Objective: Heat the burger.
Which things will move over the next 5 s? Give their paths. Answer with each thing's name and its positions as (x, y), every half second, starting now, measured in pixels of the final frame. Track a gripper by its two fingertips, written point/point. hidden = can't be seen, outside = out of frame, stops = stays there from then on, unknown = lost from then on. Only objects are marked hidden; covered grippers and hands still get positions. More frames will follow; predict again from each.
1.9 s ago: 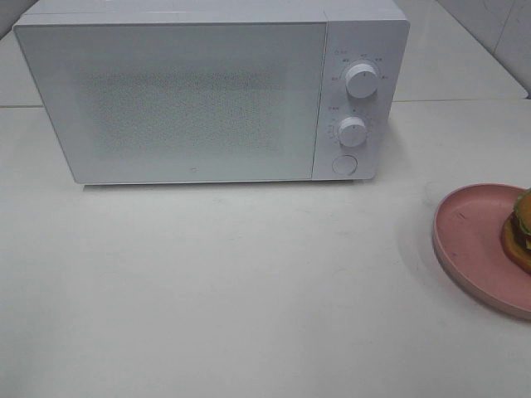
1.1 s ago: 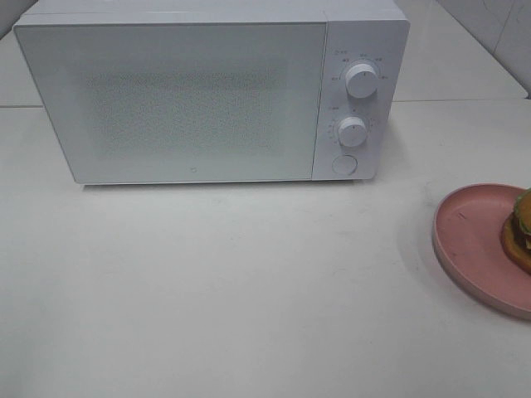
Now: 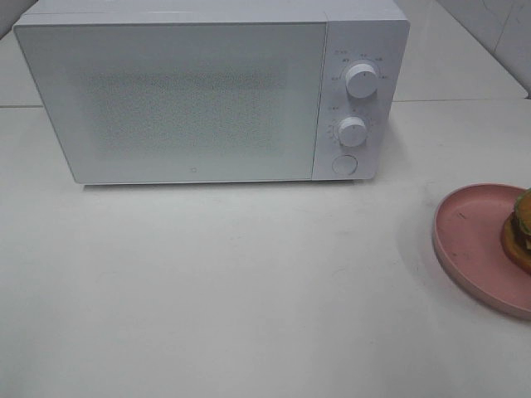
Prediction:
black robot gripper: outside outside (452, 87)/(528, 90) (429, 99)/(511, 103) (382, 136)/(476, 144) (361, 164)/(459, 170) (371, 155)/(431, 207) (388, 163)/(408, 216) (382, 178)/(397, 216) (365, 176)/(372, 202) (352, 164)/(356, 179)

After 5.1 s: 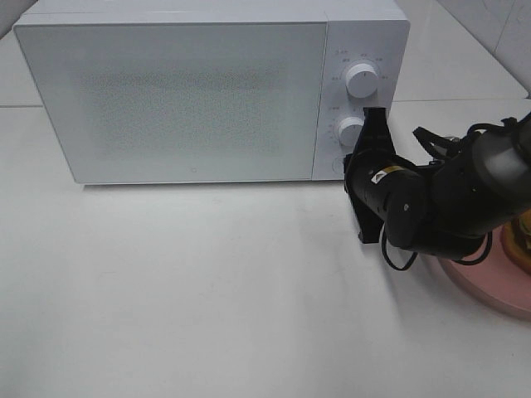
white microwave door: (181, 103) (181, 103) (181, 103) (168, 119) (138, 161) (127, 167) stops
black robot gripper: (349, 161)/(353, 174) (342, 161)/(345, 169) (339, 162)/(342, 169) (339, 161)/(342, 168) (339, 159)/(343, 167) (334, 167)/(338, 177) (322, 172)/(322, 204) (352, 236)/(358, 250) (398, 251)/(414, 253) (431, 241)/(463, 231) (419, 261)/(449, 249)

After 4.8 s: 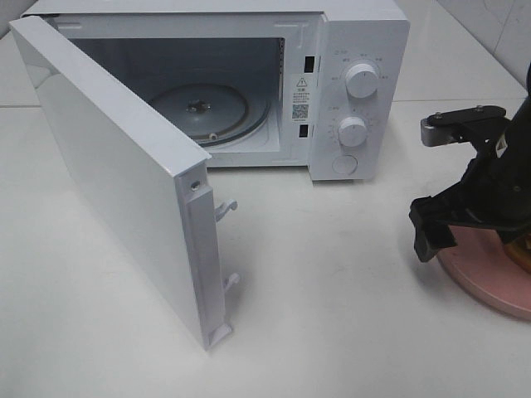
pink plate: (513, 250) (513, 250) (513, 250) (513, 250) (514, 250) (519, 249) (523, 247) hidden hidden (513, 228) (480, 219)
burger: (526, 231) (526, 231) (526, 231) (526, 231) (526, 231) hidden hidden hidden hidden (523, 192) (495, 177)
black robot gripper: (422, 257)/(454, 245) (415, 268)/(441, 255) (428, 269)/(453, 257) (439, 270)/(462, 258) (444, 268)/(465, 257) (463, 270)/(479, 256) (482, 273)/(493, 256) (500, 271)/(506, 252) (510, 268)/(513, 244) (509, 257)/(509, 229) (509, 225)/(512, 196)

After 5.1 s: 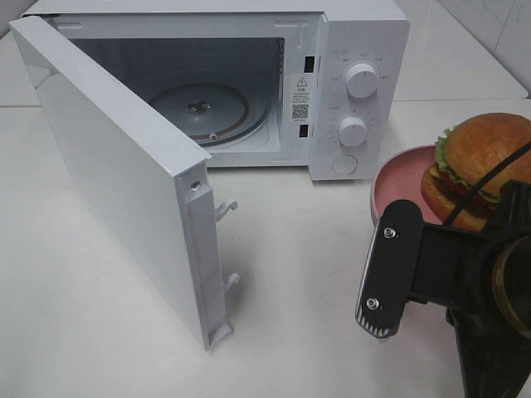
pink plate: (470, 217) (420, 211) (367, 209) (335, 205) (315, 197) (305, 188) (285, 175) (250, 160) (224, 146) (206, 131) (199, 119)
burger: (485, 174) (417, 163) (360, 160) (320, 155) (298, 148) (287, 139) (267, 131) (232, 121) (205, 114) (188, 101) (183, 90)
black robot gripper: (510, 216)/(514, 186) (463, 207)/(463, 178) (417, 203)/(415, 176) (390, 191)/(389, 166) (377, 177)/(376, 152) (373, 160)/(373, 135) (346, 143)/(346, 119) (300, 127)/(300, 105) (266, 114)/(266, 93) (244, 101)/(243, 81) (231, 93)/(230, 73)

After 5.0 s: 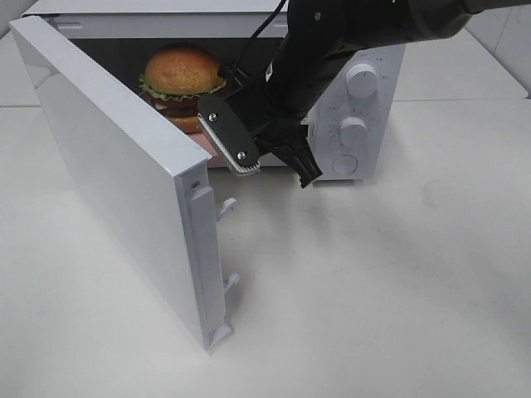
black robot gripper: (231, 93)/(230, 73) (227, 91)/(227, 72) (226, 91)/(225, 72) (233, 100)/(229, 68) (242, 111)/(236, 65) (264, 124)/(251, 66) (289, 137)/(278, 58) (325, 158)/(339, 41) (376, 193)/(429, 89) (446, 224)/(514, 162) outside

